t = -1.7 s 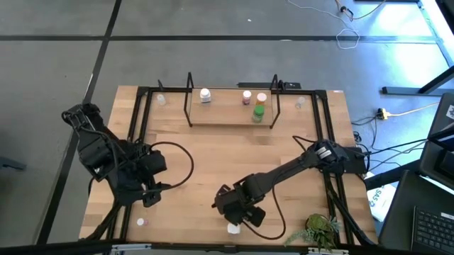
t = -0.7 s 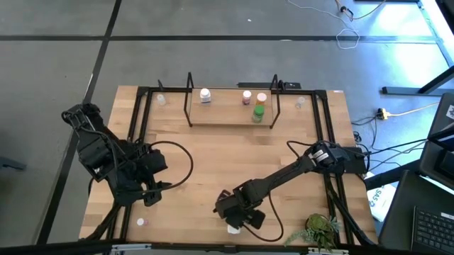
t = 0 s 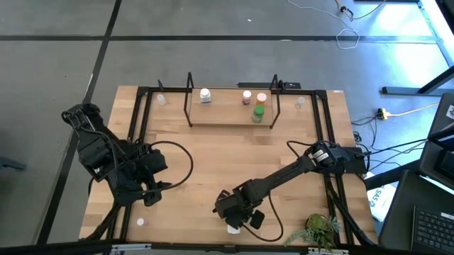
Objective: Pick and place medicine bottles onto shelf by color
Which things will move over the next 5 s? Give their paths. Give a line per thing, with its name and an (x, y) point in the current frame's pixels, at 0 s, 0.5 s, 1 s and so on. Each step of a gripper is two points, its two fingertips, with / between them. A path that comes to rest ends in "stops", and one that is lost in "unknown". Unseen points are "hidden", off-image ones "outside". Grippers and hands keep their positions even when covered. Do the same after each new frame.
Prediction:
robot's left gripper: (169, 169)/(171, 185) (169, 169)/(171, 185) (170, 166)/(173, 182) (169, 153)/(174, 168) (174, 134)/(183, 147) (175, 127)/(185, 139) stops
robot's right gripper: (239, 218)/(233, 214) (236, 213)/(231, 209) (222, 187)/(217, 182) (221, 147)/(219, 142) (222, 105)/(222, 99) (230, 96)/(232, 92) stops

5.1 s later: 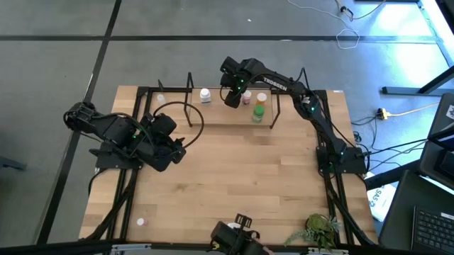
robot's left gripper: (175, 127)/(185, 139) (175, 127)/(185, 139) (175, 127)/(185, 139) (175, 127)/(185, 139) (175, 128)/(185, 139) (175, 128)/(185, 140) (172, 137)/(181, 148) (163, 155)/(172, 167) (155, 168)/(161, 182) (143, 186)/(145, 203) (142, 193)/(143, 210)
robot's right gripper: (233, 98)/(234, 94) (232, 99)/(234, 95) (232, 99)/(234, 94) (232, 99)/(234, 94) (232, 99)/(234, 93) (234, 91)/(236, 86) (232, 92)/(233, 85) (227, 119)/(225, 111) (238, 163)/(234, 155) (244, 190)/(239, 182) (241, 199)/(237, 190)

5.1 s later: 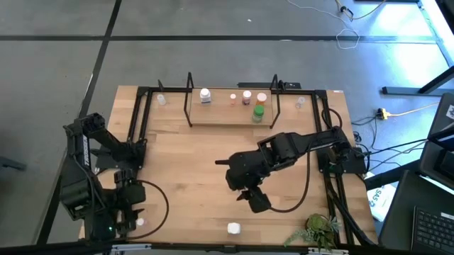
robot's right gripper: (238, 201)/(234, 191) (229, 199)/(226, 188) (237, 214)/(231, 201) (238, 229)/(233, 216) (238, 234)/(235, 221) (236, 234)/(233, 222) (234, 234)/(231, 221) (235, 235)/(233, 223) (232, 234)/(231, 221) (233, 232)/(231, 219) (231, 228)/(231, 218)

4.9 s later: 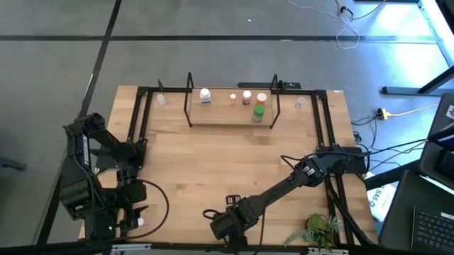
robot's left gripper: (146, 190)/(148, 207) (148, 189)/(149, 206) (159, 178)/(163, 195) (171, 147)/(180, 161) (175, 126)/(186, 137) (175, 121)/(187, 131) stops
robot's right gripper: (232, 229)/(231, 220) (228, 221)/(227, 211) (221, 189)/(222, 179) (224, 136)/(224, 127) (218, 101)/(219, 93) (221, 97)/(222, 90) (222, 99)/(223, 92) (222, 101)/(223, 93) (222, 101)/(224, 92) (221, 99)/(222, 90) (224, 96)/(225, 87)

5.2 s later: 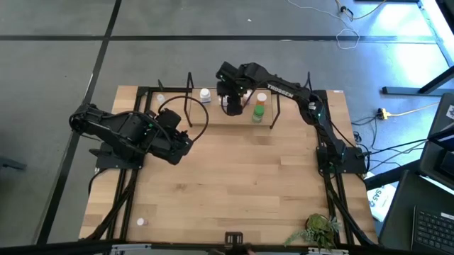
robot's left gripper: (176, 122)/(188, 131) (176, 122)/(188, 131) (176, 122)/(188, 131) (176, 122)/(188, 131) (176, 122)/(188, 131) (173, 132)/(185, 141) (172, 141)/(182, 152) (172, 143)/(181, 154) (174, 129)/(184, 139) (173, 118)/(185, 128) (173, 113)/(183, 123)
robot's right gripper: (230, 101)/(230, 96) (228, 97)/(228, 97) (230, 99)/(230, 98) (230, 101)/(230, 101) (226, 99)/(226, 99) (229, 98)/(229, 98) (245, 99)/(245, 99) (269, 85)/(269, 85) (291, 90)/(291, 89) (296, 86)/(301, 82) (295, 87)/(304, 85)

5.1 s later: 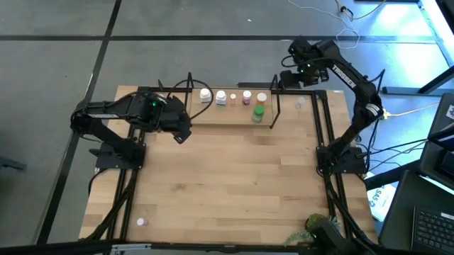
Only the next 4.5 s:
robot's left gripper: (173, 112)/(183, 123) (172, 108)/(181, 119) (169, 102)/(180, 112) stops
robot's right gripper: (294, 87)/(304, 86) (300, 95)/(310, 94) (298, 94)/(307, 95) (296, 98)/(305, 98) (296, 98)/(305, 98) (298, 100)/(306, 99) (299, 101)/(306, 100) (299, 101)/(305, 100) (299, 97)/(304, 95) (286, 85)/(291, 81)

